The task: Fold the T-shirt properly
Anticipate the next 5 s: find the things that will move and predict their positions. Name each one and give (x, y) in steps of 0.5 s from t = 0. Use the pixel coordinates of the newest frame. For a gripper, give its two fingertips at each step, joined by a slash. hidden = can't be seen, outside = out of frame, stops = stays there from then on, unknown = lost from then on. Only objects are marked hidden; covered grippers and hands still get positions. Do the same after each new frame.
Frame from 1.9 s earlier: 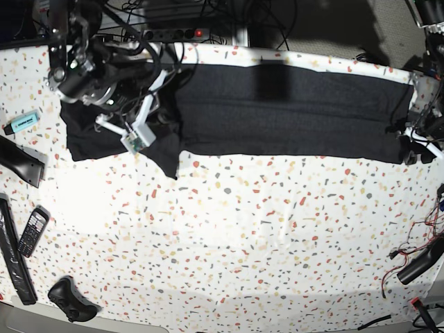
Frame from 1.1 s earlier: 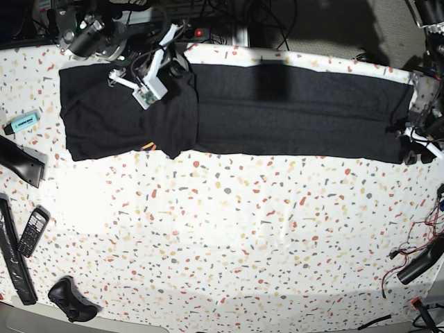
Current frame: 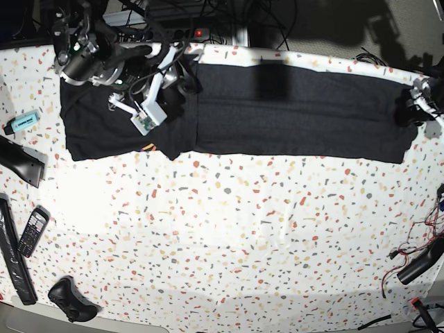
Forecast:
black T-shirt with colorful line print: (231, 112) (231, 112) (231, 112) (231, 112) (231, 112) (231, 112) (231, 112) (231, 112) (229, 114) (226, 115) (218, 115)
robot's left gripper: (410, 134)/(400, 135) (403, 139)/(393, 140) (405, 149)/(395, 151) (398, 148)/(397, 148) (405, 146)/(395, 147) (413, 145)/(404, 147) (397, 137)/(390, 139) (393, 144)/(392, 144) (426, 154)/(425, 155) (395, 156)/(394, 156) (316, 147)/(314, 146)

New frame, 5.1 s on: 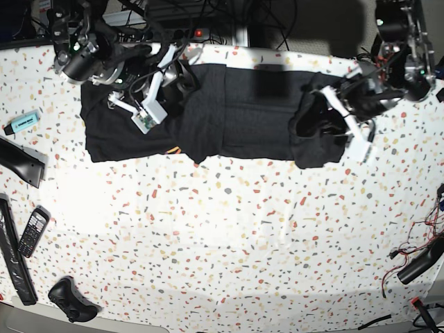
robot's left gripper: (304, 146)/(302, 146) (280, 145)/(269, 140) (298, 154)/(283, 146) (310, 117)/(295, 108) (290, 112)/(275, 102) (273, 108)/(261, 95) (305, 115)/(291, 105) (283, 105)/(271, 95) (241, 74)/(231, 62) (324, 136)/(313, 129) (343, 138)/(331, 132)
robot's right gripper: (193, 96)/(181, 109) (193, 96)/(181, 109) (193, 96)/(181, 109) (193, 97)/(181, 109) (192, 95)/(180, 108) (192, 95)/(180, 108) (192, 95)/(180, 108) (191, 94)/(179, 107) (191, 94)/(179, 107) (118, 123)/(104, 130) (62, 144)/(52, 144)

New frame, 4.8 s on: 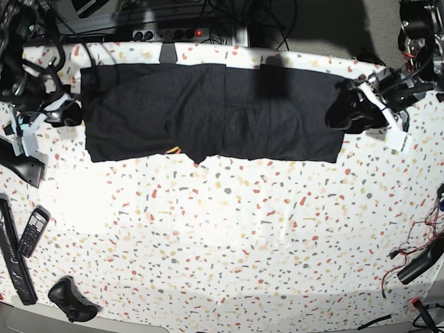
black T-shirt with colorful line print: (214, 113) (214, 113) (214, 113) (224, 112) (234, 115) (244, 117) (254, 117) (257, 117) (262, 116) stops
robot's left gripper: (343, 139)/(331, 133) (343, 138)/(331, 132) (345, 137)/(333, 131) (346, 138)/(333, 132) (355, 139)/(341, 133) (358, 131)/(344, 125) (358, 131)/(344, 125) (358, 132)/(344, 125) (358, 132)/(344, 125) (355, 134)/(341, 128) (340, 153)/(326, 143)
robot's right gripper: (75, 133)/(63, 136) (73, 132)/(64, 132) (108, 129)/(100, 131) (119, 128)/(118, 128) (89, 147)/(88, 148) (187, 169)/(186, 170) (286, 159)/(285, 160) (313, 156)/(311, 157) (337, 148)/(329, 157) (343, 164)/(331, 177) (207, 204)/(193, 209)

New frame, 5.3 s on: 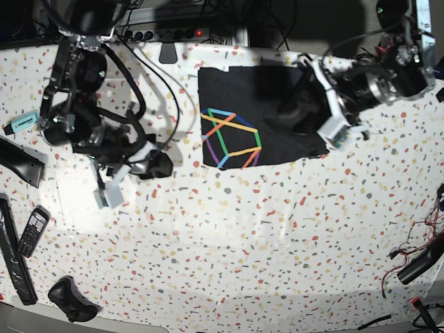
black T-shirt with colorful line print: (264, 115) (264, 115) (264, 115) (264, 115) (264, 115) (264, 115) (264, 115) (266, 115) (276, 113) (286, 108) (285, 110)
robot's left gripper: (291, 137)/(277, 121) (276, 135)/(262, 118) (271, 116)/(271, 116) (329, 110)/(329, 110) (354, 96)/(352, 95) (333, 125)/(317, 111) (308, 133)/(291, 119) (296, 114)/(294, 113) (359, 100)/(358, 100) (368, 107)/(353, 101) (335, 93)/(335, 93)
robot's right gripper: (166, 184)/(153, 187) (145, 178)/(133, 180) (145, 178)/(133, 180) (145, 178)/(133, 181) (146, 179)/(134, 181) (146, 178)/(134, 181) (147, 179)/(135, 182) (147, 179)/(135, 182) (147, 179)/(135, 182) (152, 181)/(141, 184) (217, 165)/(217, 165)

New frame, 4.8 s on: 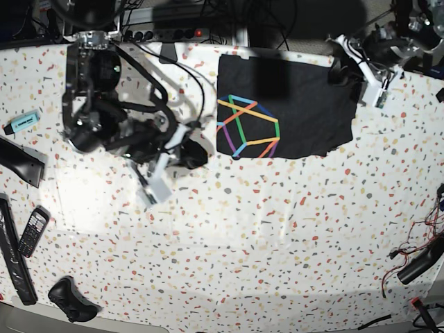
black T-shirt with colorful line print: (286, 108) (284, 114) (234, 136) (227, 146) (237, 142) stops
robot's left gripper: (331, 93)/(331, 93) (334, 119)/(334, 118) (275, 161)/(275, 161) (265, 188)/(265, 188) (266, 190)/(266, 189) (287, 213)/(287, 213) (348, 149)/(348, 149) (362, 48)/(361, 48) outside outside outside
robot's right gripper: (201, 171)/(201, 171) (218, 164)/(218, 164) (210, 161)/(210, 161) (173, 133)/(172, 133) (210, 113)/(210, 113) (158, 138)/(158, 138) (89, 107)/(89, 108) (80, 28)/(80, 28) outside outside (146, 9)/(146, 9)

